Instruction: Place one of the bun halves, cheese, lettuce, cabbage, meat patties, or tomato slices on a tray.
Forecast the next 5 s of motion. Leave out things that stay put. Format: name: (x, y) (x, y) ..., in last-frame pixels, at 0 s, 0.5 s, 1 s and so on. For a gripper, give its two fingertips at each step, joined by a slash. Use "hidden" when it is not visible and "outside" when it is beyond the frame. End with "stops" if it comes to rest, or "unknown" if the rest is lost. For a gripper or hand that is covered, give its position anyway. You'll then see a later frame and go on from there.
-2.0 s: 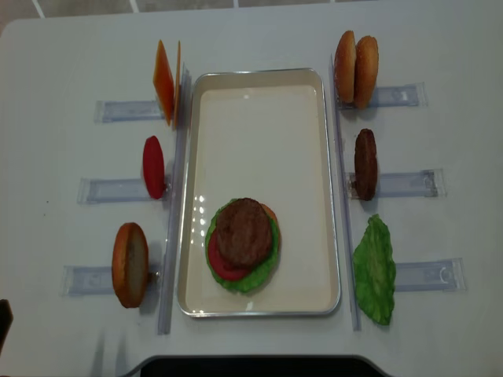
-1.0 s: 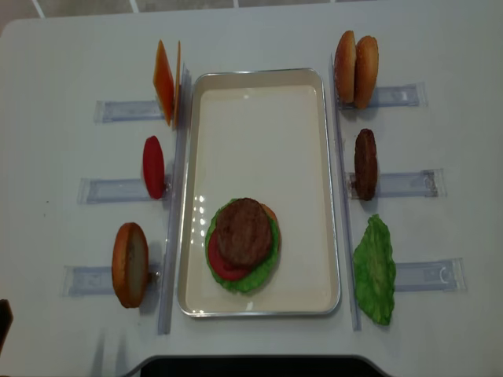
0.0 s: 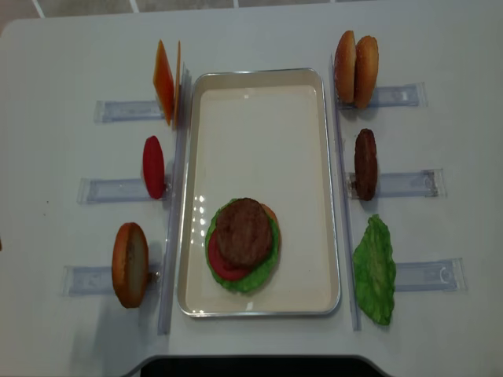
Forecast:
black robot gripper: outside (53, 118)/(30, 123) (78, 66)/(57, 70) (139, 63)/(118, 64) (175, 62)/(154, 62) (186, 68)/(162, 67) (194, 77)/(166, 76) (195, 85)/(167, 83) (195, 92)/(170, 89) (190, 92)/(176, 90) (189, 82)/(184, 81)

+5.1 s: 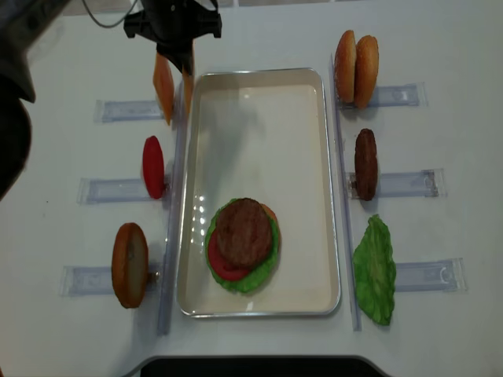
orange cheese slice: (188, 71) (192, 52) (183, 75) (144, 156) (154, 173) (190, 175) (223, 187) (246, 200) (254, 214) (227, 211) (219, 216)
black robot gripper: (191, 75)/(186, 74) (193, 52)/(188, 51) (182, 76)/(178, 76) (142, 164)/(137, 163) (150, 184)/(147, 184) (185, 184)/(182, 186) (216, 195)/(213, 197) (237, 206)/(235, 208) (246, 218)/(244, 220) (219, 215)/(217, 217) (211, 220)/(209, 222)

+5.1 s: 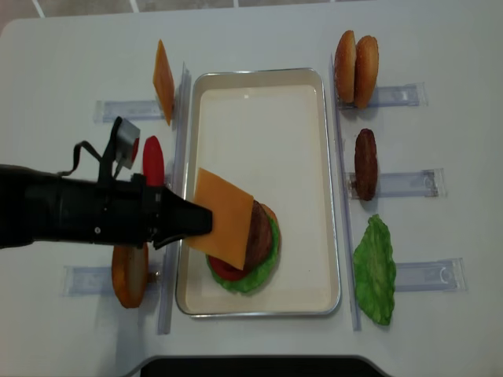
orange cheese slice: (219, 218) (224, 223) (226, 226) (225, 228) (224, 231) (222, 232) (222, 230) (225, 232) (228, 235) (229, 237) (225, 240)
black robot gripper: (211, 221)/(209, 224) (215, 225)/(213, 227) (218, 227)/(215, 230) (219, 225)/(214, 234) (220, 221)/(211, 239) (218, 220)/(206, 240) (221, 214)/(208, 234) (231, 214)/(215, 233) (241, 214)/(223, 232) (245, 217)/(224, 233) (231, 229)/(208, 238)

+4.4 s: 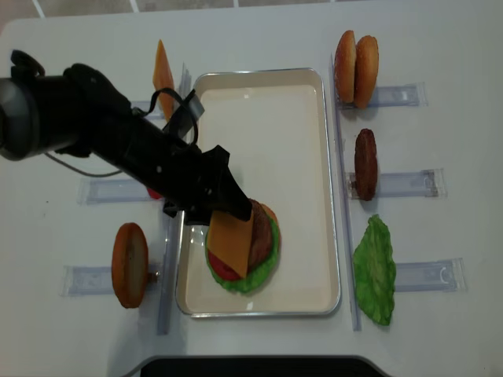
orange cheese slice: (230, 236) (226, 240) (223, 241) (224, 239) (234, 245) stops
black robot gripper: (248, 214)/(228, 231) (235, 226)/(213, 237) (224, 230)/(201, 237) (221, 210)/(201, 218) (222, 216)/(202, 223) (202, 200)/(182, 202) (166, 159)/(143, 158) (114, 151)/(89, 150) (62, 142)/(35, 141) outside outside

